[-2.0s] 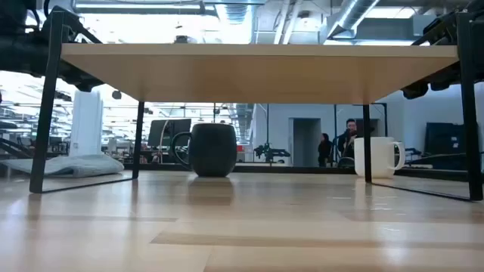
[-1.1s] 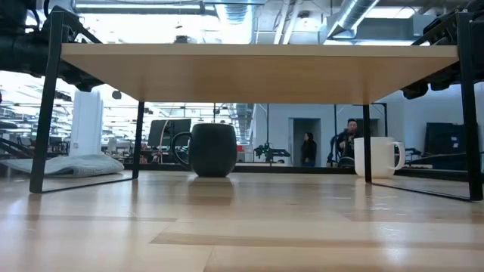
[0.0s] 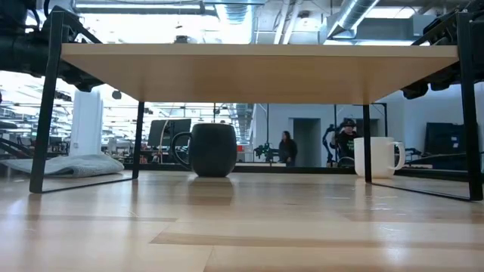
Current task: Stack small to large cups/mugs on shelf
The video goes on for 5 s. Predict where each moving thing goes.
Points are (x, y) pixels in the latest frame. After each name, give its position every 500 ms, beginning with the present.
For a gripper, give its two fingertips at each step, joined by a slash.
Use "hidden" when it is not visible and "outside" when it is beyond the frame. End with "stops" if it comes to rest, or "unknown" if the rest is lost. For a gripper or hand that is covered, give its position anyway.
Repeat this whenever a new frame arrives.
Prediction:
right gripper: (366, 78)/(369, 81) (366, 78)/(369, 81) (366, 78)/(369, 81) (366, 78)/(369, 81) (366, 78)/(369, 81) (366, 78)/(369, 81) (366, 72)/(369, 75) (371, 42)/(374, 45) (384, 5)/(386, 9) outside outside

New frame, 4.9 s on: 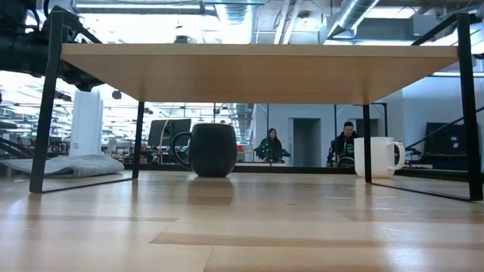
right gripper: outside (362, 9)/(371, 17) (366, 36)/(378, 39) (368, 43)/(379, 46) (370, 52)/(382, 54) (373, 64)/(387, 66) (377, 89)/(392, 88) (382, 111)/(397, 108) (386, 132)/(401, 129) (380, 141)/(397, 138) (375, 153)/(391, 150)

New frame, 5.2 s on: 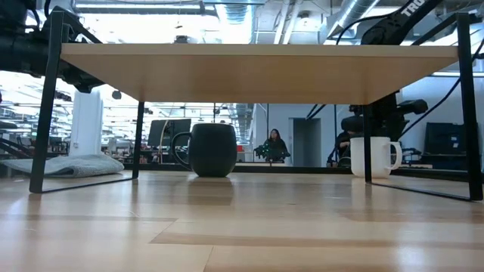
white mug: (374, 157) (374, 156) (374, 145) (366, 101) (351, 38) (341, 15) (339, 17) (334, 17) (329, 18) stops
right gripper: (373, 158)/(389, 156) (374, 155)/(380, 154) (372, 143)/(378, 143) (366, 98)/(372, 98) (356, 37)/(363, 37) (350, 18)/(361, 21) (350, 19)/(362, 23) (347, 21)/(359, 27) (344, 23)/(356, 30) stops

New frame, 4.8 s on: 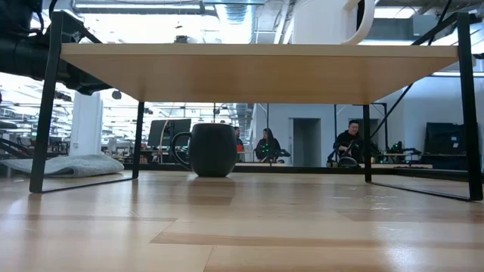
right gripper: (344, 23)/(356, 31) (345, 23)/(357, 29) (345, 23)/(357, 30) (337, 28)/(361, 36) (329, 28)/(363, 35) (321, 15)/(355, 20) outside outside outside (292, 5)/(318, 8) (288, 10)/(312, 13)

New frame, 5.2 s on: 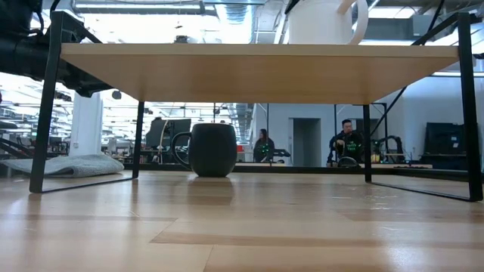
white mug: (325, 24) (342, 25) stops
right gripper: (285, 14)/(308, 17) (272, 11)/(296, 23) (271, 17)/(295, 29) outside outside outside outside (379, 12)/(382, 21) (389, 21)/(383, 34) (393, 28)/(386, 39) (386, 48)/(382, 54)

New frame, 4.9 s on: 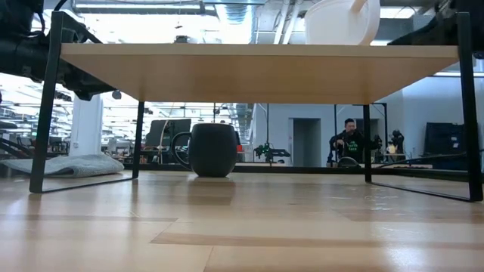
left gripper: (137, 88)/(140, 86) (137, 88)/(140, 86) (134, 79)/(137, 77) (133, 53)/(136, 50) (143, 42)/(145, 38) (162, 62)/(165, 59) (180, 80)/(184, 78) (196, 94)/(200, 92) (209, 109)/(212, 108) (212, 115)/(217, 114) (222, 115)/(229, 113)
right gripper: (388, 43)/(384, 49) (377, 67)/(376, 75) (368, 85)/(367, 91) (363, 94)/(362, 100) (361, 103)/(361, 109) (363, 113)/(363, 119) (366, 119)/(366, 126) stops

